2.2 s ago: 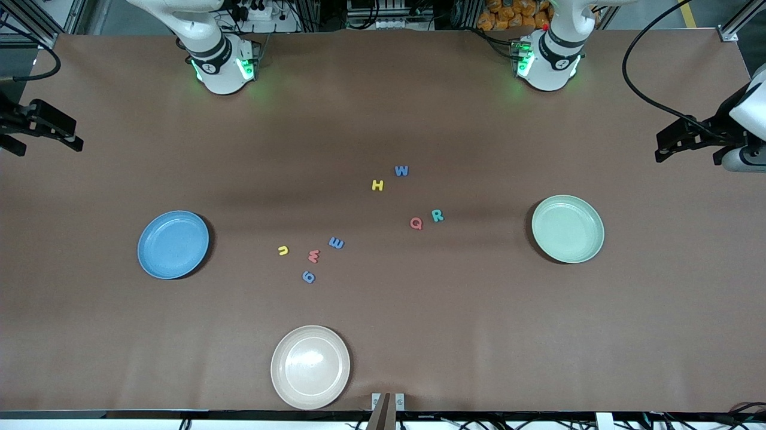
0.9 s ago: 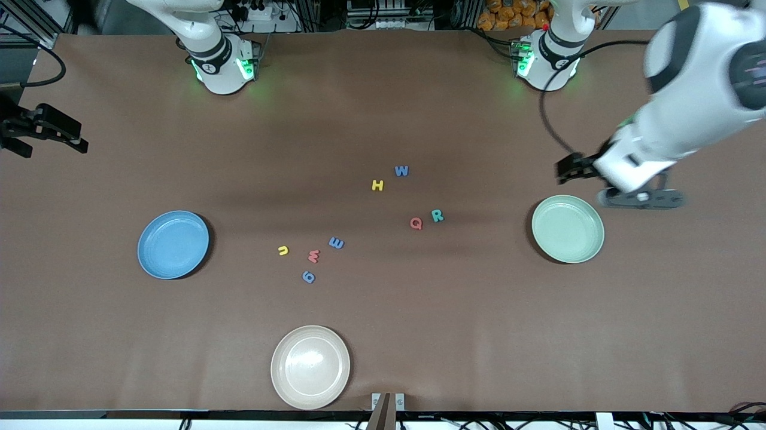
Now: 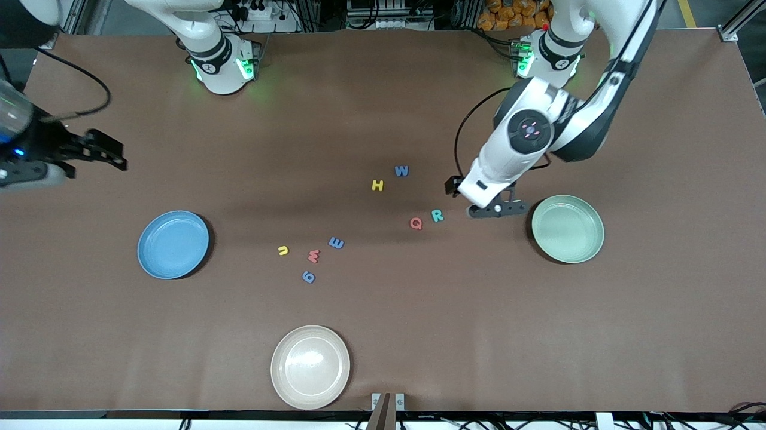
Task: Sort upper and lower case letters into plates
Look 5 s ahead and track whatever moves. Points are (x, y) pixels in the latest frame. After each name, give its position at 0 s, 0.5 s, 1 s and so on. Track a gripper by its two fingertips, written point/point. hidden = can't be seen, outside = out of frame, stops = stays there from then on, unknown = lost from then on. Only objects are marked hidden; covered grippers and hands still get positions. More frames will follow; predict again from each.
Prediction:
teal letter R: (437, 215) (437, 215) hidden hidden hidden hidden hidden hidden hidden hidden (572, 247)
robot's left gripper: (453, 195)/(487, 192) (436, 205)/(468, 200) (430, 211)/(459, 205) (432, 215)/(456, 209) (437, 216)/(446, 214) (452, 224)/(461, 221) (509, 233)/(519, 231) (556, 238)/(566, 238) (559, 237)/(582, 237) (491, 230)/(523, 224) (420, 225)/(449, 211)
robot's right gripper: (80, 175)/(127, 167) (145, 212)/(186, 202) (223, 239)/(258, 233) (255, 250)/(288, 246) (268, 250)/(298, 245) stops

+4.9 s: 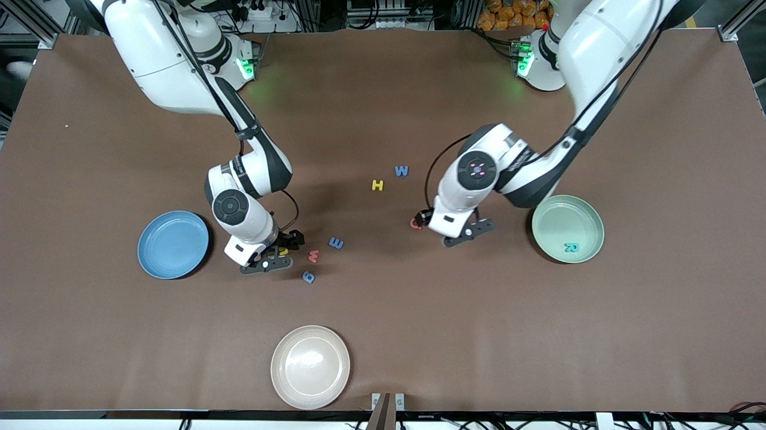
red letter Q: (415, 223) hidden hidden hidden hidden hidden hidden hidden (546, 231) stops
yellow lowercase u: (283, 250) (283, 250) (272, 253) (239, 261) (211, 261) (184, 261) hidden hidden hidden hidden (178, 262)
robot's left gripper: (426, 223)/(455, 210) (408, 231)/(434, 217) (406, 231)/(430, 218) (413, 232)/(422, 226) (466, 236)/(476, 229) (544, 241)/(556, 236) (550, 236)/(572, 230) (494, 227)/(525, 215) (427, 206)/(451, 186) (399, 192)/(411, 165) (394, 184)/(399, 158)
robot's right gripper: (266, 252)/(296, 246) (276, 252)/(289, 249) (275, 254)/(284, 252) (232, 262)/(242, 260) (186, 266)/(195, 264) (160, 261)/(171, 257) (159, 267)/(190, 255) (194, 276)/(226, 260) (242, 262)/(274, 254) (284, 247)/(315, 251) (292, 254)/(322, 261)

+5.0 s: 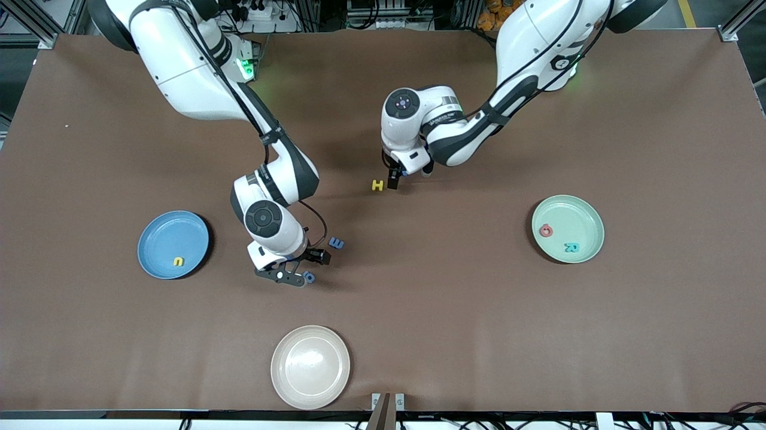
blue letter W: (401, 171) hidden hidden hidden (426, 207) hidden hidden hidden (566, 233) stops
robot's left gripper: (394, 184)/(399, 158) (400, 187)/(404, 161) (398, 185)/(402, 162) (399, 183)/(401, 170) (408, 200)/(412, 191) (453, 219)/(462, 212) (523, 227)/(534, 222) (573, 226)/(585, 224) (561, 227)/(587, 222) (489, 214)/(522, 204) (427, 194)/(461, 189)
robot's right gripper: (292, 254)/(322, 261) (296, 253)/(325, 260) (302, 255)/(320, 259) (304, 258)/(313, 260) (261, 266)/(271, 266) (196, 267)/(206, 265) (157, 252)/(167, 250) (159, 256)/(188, 247) (210, 267)/(243, 251) (264, 283)/(293, 262) (282, 292)/(306, 269)

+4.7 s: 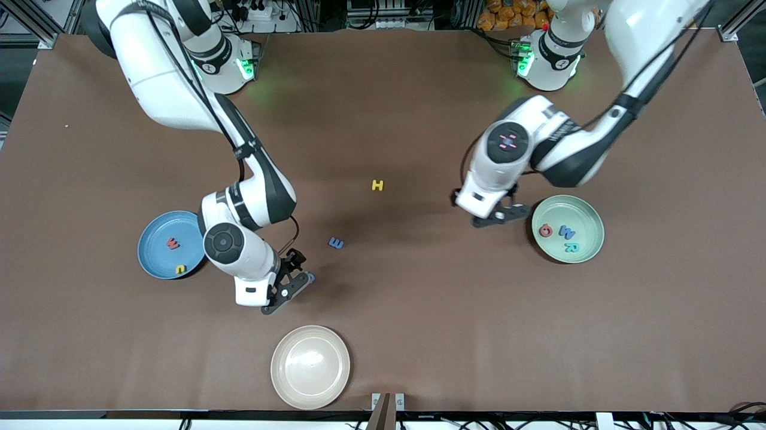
blue lowercase g: (308, 277) hidden hidden hidden hidden hidden hidden hidden (199, 241) stops
robot's left gripper: (462, 204)/(495, 196) (409, 193)/(442, 190) (376, 196)/(408, 196) (365, 187)/(394, 189) (362, 186)/(391, 188) (366, 186)/(389, 187) (372, 190)/(382, 190) (410, 213)/(421, 210) (497, 232)/(508, 228) (548, 236)/(559, 232) (561, 236)/(579, 232)
robot's right gripper: (273, 292)/(299, 269) (291, 293)/(314, 270) (300, 295)/(322, 272) (299, 295)/(319, 274) (300, 291)/(316, 276) (297, 286)/(305, 278) (233, 286)/(243, 279) (160, 260)/(170, 253) (171, 251)/(191, 237) (240, 262)/(263, 237) (309, 260)/(326, 232)

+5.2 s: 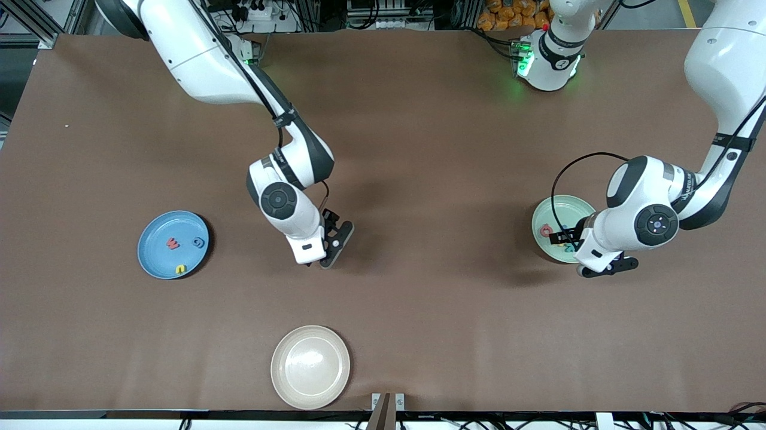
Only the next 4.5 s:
robot's left gripper: (557, 238)/(583, 232) (564, 234)/(601, 227) (571, 227)/(612, 219) (577, 218)/(621, 211) (603, 202)/(649, 199) (609, 189)/(656, 186) (623, 181)/(672, 177) (639, 172)/(689, 170) (631, 166)/(680, 166) (639, 159)/(688, 158)
robot's right gripper: (317, 257)/(334, 230) (324, 254)/(341, 228) (327, 260)/(340, 238) (328, 261)/(333, 253) (265, 275)/(273, 267) (177, 259)/(186, 252) (142, 252)/(157, 242) (111, 235)/(150, 219) (67, 195)/(114, 187) (37, 165)/(88, 159)

